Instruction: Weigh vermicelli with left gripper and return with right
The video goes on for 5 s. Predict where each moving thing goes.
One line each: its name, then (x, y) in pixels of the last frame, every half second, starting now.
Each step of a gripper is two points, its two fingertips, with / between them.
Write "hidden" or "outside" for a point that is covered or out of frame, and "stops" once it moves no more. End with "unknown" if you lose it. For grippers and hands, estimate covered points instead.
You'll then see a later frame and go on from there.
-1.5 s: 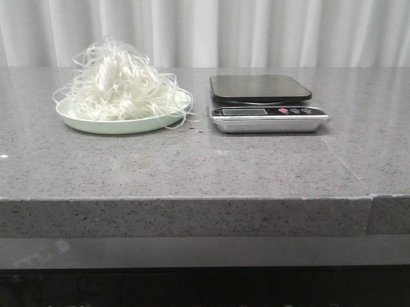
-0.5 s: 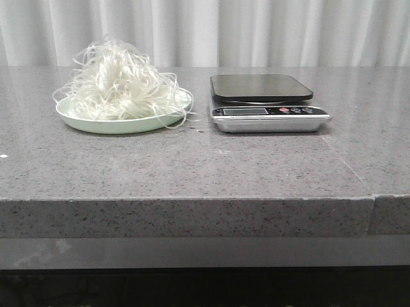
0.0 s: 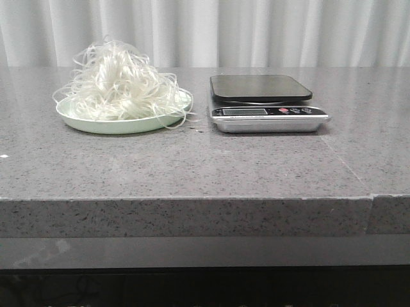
white vermicelli bundle: (119, 88) (119, 88) (119, 88) (119, 88) (119, 88) (121, 92) (122, 92) (131, 40) (216, 7) (253, 48) (257, 60)
left gripper: outside outside outside (32, 10)/(0, 5) (93, 35)/(49, 28) (138, 68)/(95, 60) (132, 71)/(112, 67) outside outside (268, 20)/(252, 19) outside

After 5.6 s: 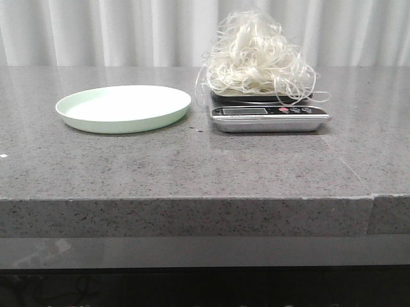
white vermicelli bundle: (256, 60) (256, 60) (256, 60) (256, 59) (254, 53) (253, 47) (186, 19) (133, 66) (117, 88) stops
right gripper: outside outside outside (296, 4)/(343, 2) (272, 10)/(306, 8) (248, 17)/(269, 14) outside (111, 66)/(129, 60) (95, 51)/(135, 44) outside outside

